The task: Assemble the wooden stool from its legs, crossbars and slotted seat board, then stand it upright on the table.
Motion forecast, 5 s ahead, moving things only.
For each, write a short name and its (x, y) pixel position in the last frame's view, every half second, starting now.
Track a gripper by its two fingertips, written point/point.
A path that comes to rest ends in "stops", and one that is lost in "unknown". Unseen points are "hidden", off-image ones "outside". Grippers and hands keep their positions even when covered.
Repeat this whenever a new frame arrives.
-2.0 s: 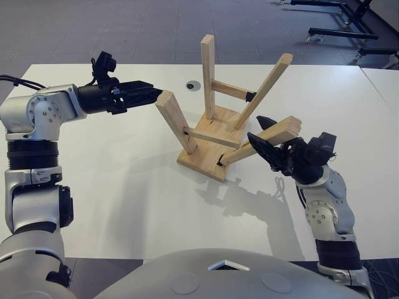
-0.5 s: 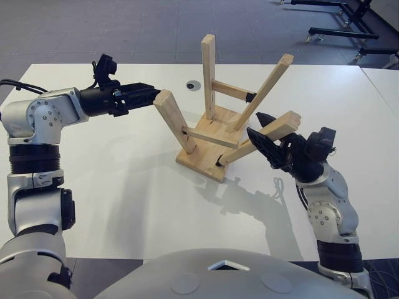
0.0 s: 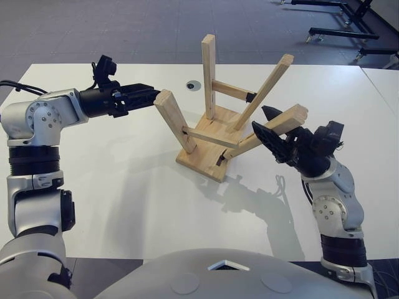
wooden stool leg: (266, 131) (261, 139) (260, 139) (260, 139) (260, 139) (259, 138) (262, 133) (262, 134) (261, 142) (258, 144) (255, 145)
right gripper: (252, 121)/(262, 107) (247, 128)/(257, 113) (247, 129)/(256, 114) (246, 129)/(256, 114) (246, 130)/(254, 114) (243, 131)/(252, 114) (245, 126)/(254, 109) (244, 125)/(255, 109) (242, 134)/(254, 117) (237, 138)/(250, 121) (235, 139)/(248, 122)

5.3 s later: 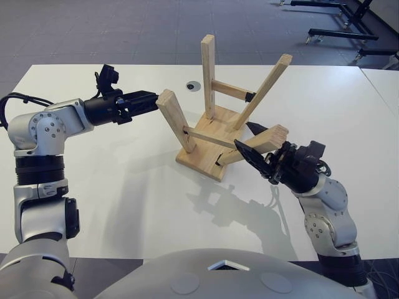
wooden stool: (214, 118) (215, 114) (216, 111) (217, 108) (220, 103) (222, 98) (222, 98) stops
wooden stool leg: (254, 145) (249, 139) (245, 134) (241, 130) (237, 126) (236, 121) (235, 121) (234, 121) stops
left gripper: (163, 97)/(156, 93) (164, 97)/(158, 94) (165, 98)/(159, 95) (157, 62)/(151, 59) (176, 14)/(154, 8) (223, 34)/(190, 22) (217, 74)/(202, 68) (216, 93)/(209, 90) (223, 65)/(217, 62) (205, 108)/(201, 106) (201, 104)/(197, 102)
right gripper: (234, 140)/(246, 123) (230, 134)/(242, 117) (226, 127)/(237, 112) (221, 123)/(233, 109) (218, 118)/(231, 105) (218, 111)/(231, 100) (216, 111)/(229, 100) (215, 111)/(228, 99) stops

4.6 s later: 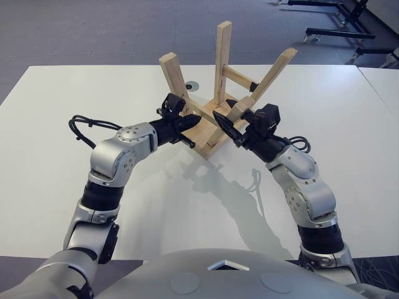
wooden stool: (219, 98) (219, 98) (219, 100) (217, 98) (212, 91) (209, 97) (205, 103) (200, 110) (194, 116) stops
wooden stool leg: (231, 121) (231, 121) (231, 121) (231, 121) (227, 111) (227, 118) (228, 124) (227, 131) (225, 137) stops
left gripper: (201, 117)/(198, 115) (201, 100)/(197, 99) (211, 110)/(208, 108) (221, 70)/(216, 68) (204, 0)/(196, 0) (200, 1)/(192, 1) (195, 3)/(188, 2) (195, 8)/(187, 6) (199, 15)/(192, 14) (197, 15)/(191, 13) (168, 9)/(161, 8)
right gripper: (213, 111)/(226, 100) (213, 111)/(226, 100) (212, 113)/(225, 102) (211, 113)/(224, 102) (210, 106)/(221, 94) (210, 113)/(220, 101) (210, 120)/(220, 107) (208, 127)/(218, 114) (206, 135)/(215, 120) (202, 146)/(217, 125) (240, 104)/(256, 81)

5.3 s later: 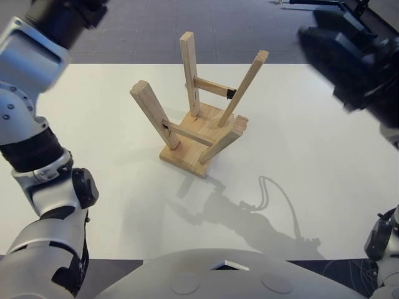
left gripper: (127, 0)/(118, 0) (130, 11)/(125, 10) (131, 26)/(128, 25) (128, 49)/(124, 47) (129, 44)/(126, 43) (132, 39)/(128, 38) (135, 46)/(132, 45) (139, 51)/(135, 50) (142, 56)/(139, 55) (148, 64)/(145, 63) (150, 69)/(147, 68)
right gripper: (299, 31)/(315, 11) (286, 12)/(299, 4) (262, 5)/(274, 5) (224, 18)/(236, 16) (210, 3)/(226, 2) (198, 25)/(207, 19) (198, 33)/(205, 25) (209, 16)/(217, 12) (219, 0)/(229, 0) (203, 36)/(211, 34) (198, 43)/(205, 40)

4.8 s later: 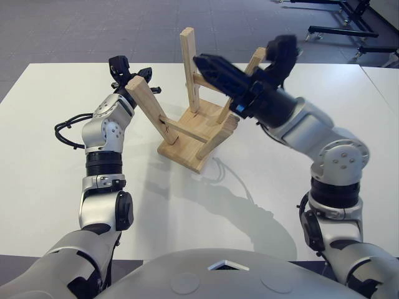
left gripper: (152, 69)/(148, 68) (147, 70)/(144, 69) (150, 71)/(147, 70) (154, 59)/(151, 58) (158, 48)/(154, 46) (162, 36)/(158, 34) (141, 14)/(133, 13) (109, 32)/(100, 31) (96, 93)/(88, 87) (138, 124)/(126, 113) (179, 155)/(163, 139)
right gripper: (193, 58)/(201, 54) (204, 20)/(211, 19) (225, 6)/(232, 5) (210, 26)/(217, 25) (195, 45)/(203, 44) (180, 65)/(188, 64) (220, 24)/(228, 24) (259, 42)/(270, 38) (277, 104)/(294, 97) (266, 105)/(289, 98) (256, 106)/(285, 100)

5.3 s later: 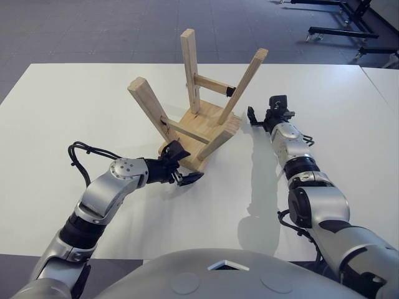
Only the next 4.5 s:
wooden stool: (193, 112) (190, 112) (178, 110) (171, 105) (178, 98) (180, 97) (178, 98) (178, 99) (183, 105) (180, 107)
wooden stool leg: (221, 136) (202, 138) (154, 134) (133, 127) (141, 115) (142, 113) (144, 114) (145, 116) (147, 121) (135, 119)
left gripper: (204, 174)/(186, 154) (191, 173)/(173, 150) (166, 159)/(150, 138) (154, 148)/(140, 130) (156, 125)/(144, 111) (133, 97)/(125, 76) (135, 96)/(130, 81) (143, 100)/(140, 91) (149, 108)/(148, 97) (149, 117)/(148, 98)
right gripper: (249, 107)/(282, 101) (247, 107)/(280, 101) (248, 109)/(280, 103) (246, 109)/(278, 103) (252, 97)/(277, 92) (261, 92)/(275, 69) (237, 92)/(248, 69) (219, 91)/(228, 75) (222, 99)/(230, 84) (217, 102)/(227, 88)

